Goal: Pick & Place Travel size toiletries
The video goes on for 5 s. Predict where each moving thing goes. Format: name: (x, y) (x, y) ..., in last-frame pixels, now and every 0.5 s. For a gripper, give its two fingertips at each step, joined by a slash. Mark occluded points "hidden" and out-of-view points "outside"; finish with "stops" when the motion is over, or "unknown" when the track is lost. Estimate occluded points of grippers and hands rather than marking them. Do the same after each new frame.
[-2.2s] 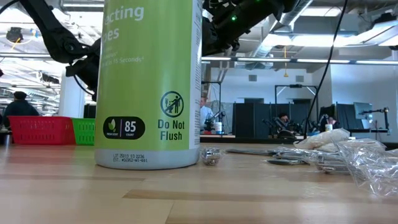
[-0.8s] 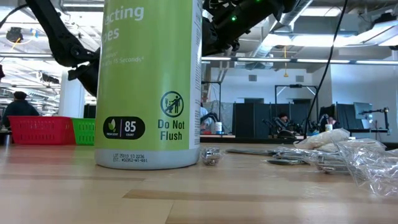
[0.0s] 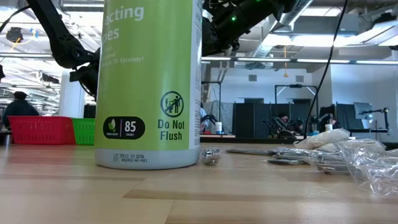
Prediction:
small flat silver packet: (254, 152) (254, 152) (254, 152) (254, 152) (254, 152) (254, 152) (254, 152) (254, 152) (263, 150) (279, 146) (284, 145)
robot's left gripper: (128, 119)/(130, 120) (126, 117)/(131, 119) (123, 115)/(129, 117) (136, 93)/(141, 93) (148, 86)/(151, 84) (154, 78)/(156, 74) (155, 72)/(157, 67) stops
robot's right gripper: (192, 56)/(194, 57) (192, 56)/(194, 57) (192, 56)/(194, 57) (201, 71)/(203, 71) (237, 91)/(239, 91) (272, 115)/(274, 115) (283, 129)/(287, 129) (293, 159)/(303, 157) (294, 159)/(299, 157) (296, 155)/(296, 155) (292, 128)/(292, 128)

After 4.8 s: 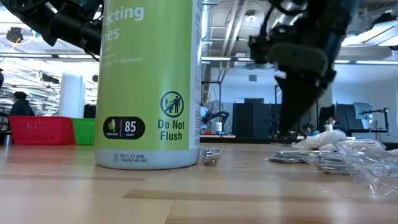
long plastic-wrapped comb: (307, 153) (307, 153) (306, 154) (305, 154) (304, 155) (304, 152) (298, 138) (265, 98) (223, 55) (205, 43) (203, 44)
robot's left gripper: (156, 70)/(158, 65) (156, 70)/(158, 65) (156, 70)/(158, 65) (155, 71)/(157, 67) (156, 71)/(157, 66) (156, 71)/(157, 66) (156, 70)/(158, 64) (158, 65)/(160, 60) (163, 46)/(165, 38) (181, 39)/(181, 27) (196, 46)/(197, 38)
robot's right gripper: (282, 131)/(282, 131) (298, 133)/(300, 132) (294, 136)/(302, 132) (302, 159)/(311, 152) (297, 171)/(305, 166) (300, 164)/(302, 163) (286, 141)/(286, 141) (244, 94)/(244, 94) (212, 49)/(212, 49) (199, 40)/(199, 40) (200, 42)/(200, 42)

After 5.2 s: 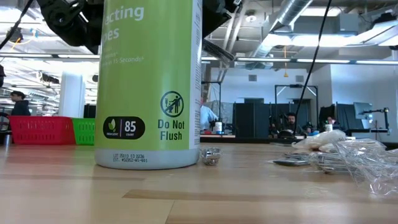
long plastic-wrapped comb: (203, 45) (203, 46) (192, 63) hidden hidden hidden hidden hidden hidden hidden hidden
robot's left gripper: (195, 38)/(195, 37) (194, 39)/(194, 39) (184, 56)/(184, 55) (138, 67)/(138, 67) (119, 84)/(119, 84) (111, 93)/(111, 93) (110, 103)/(112, 102) (116, 96)/(123, 94) (121, 94)/(128, 89) (129, 84)/(135, 77) (133, 83)/(138, 76)
robot's right gripper: (199, 41)/(199, 41) (203, 44)/(205, 43) (213, 51)/(219, 47) (221, 67)/(227, 61) (225, 79)/(231, 73) (225, 79)/(231, 73) (223, 79)/(229, 73) (223, 79)/(229, 74) (229, 85)/(235, 79) (262, 114)/(269, 109) (278, 122)/(282, 121)

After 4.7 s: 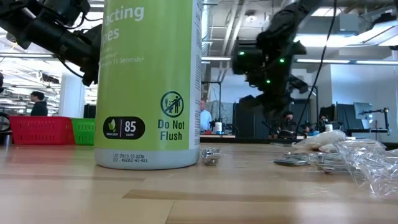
small flat silver packet: (284, 145) (284, 145) (280, 145) (276, 144) (270, 144) (264, 144) (264, 144) (263, 143) (261, 142) (258, 140) (246, 136)
robot's left gripper: (130, 83)/(136, 77) (136, 82)/(141, 75) stops
robot's right gripper: (269, 120)/(274, 117) (283, 128)/(287, 128) (281, 129)/(285, 129) (274, 146)/(279, 145) (265, 144)/(278, 143) (254, 136)/(268, 138) (254, 136)/(268, 139) (256, 138)/(270, 141) (253, 147)/(268, 149) (255, 150)/(263, 150) (254, 147)/(254, 147)

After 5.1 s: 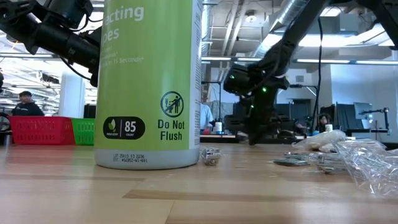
small flat silver packet: (244, 136) (206, 112) hidden hidden hidden hidden hidden hidden hidden hidden hidden
robot's left gripper: (138, 82)/(143, 75) (139, 80)/(144, 72) (143, 69)/(148, 60) (148, 51)/(151, 41) (149, 44)/(151, 33) (150, 21)/(149, 12) (149, 17)/(149, 17) (148, 28)/(148, 28) (134, 56)/(135, 56) (118, 86)/(118, 86) (112, 106)/(112, 106)
robot's right gripper: (250, 145)/(251, 145) (216, 116)/(217, 116) (188, 78)/(188, 78) (171, 54)/(171, 54) (167, 35)/(167, 35) (164, 32)/(164, 32) (165, 33)/(166, 35) (178, 42)/(180, 44) (194, 52)/(196, 53) (197, 55)/(199, 56) (197, 55)/(198, 56)

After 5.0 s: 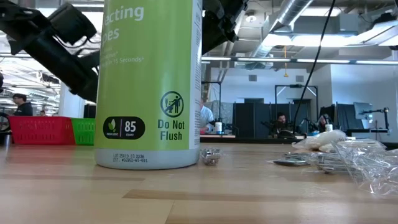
white plastic pouch: (321, 140) (321, 140) (321, 140) (321, 140) (321, 140) (321, 140) (321, 140) (321, 140) (321, 142) (304, 127) (269, 82)
robot's left gripper: (112, 106)/(112, 106) (117, 106)/(117, 107) (117, 103)/(120, 106) (127, 90)/(133, 90) (136, 77)/(139, 74) (137, 74)/(139, 70) (138, 71)/(141, 67) (138, 70)/(141, 66) (139, 70)/(141, 65) (139, 69)/(142, 64) (141, 64)/(144, 58)
robot's right gripper: (197, 55)/(198, 56) (197, 55)/(198, 56) (197, 55)/(199, 56) (216, 62)/(217, 63) (261, 79)/(262, 79) (326, 96)/(327, 96) (329, 113)/(330, 113) (319, 133)/(326, 128) (323, 151)/(330, 144) (305, 129)/(306, 129) (270, 71)/(270, 71)

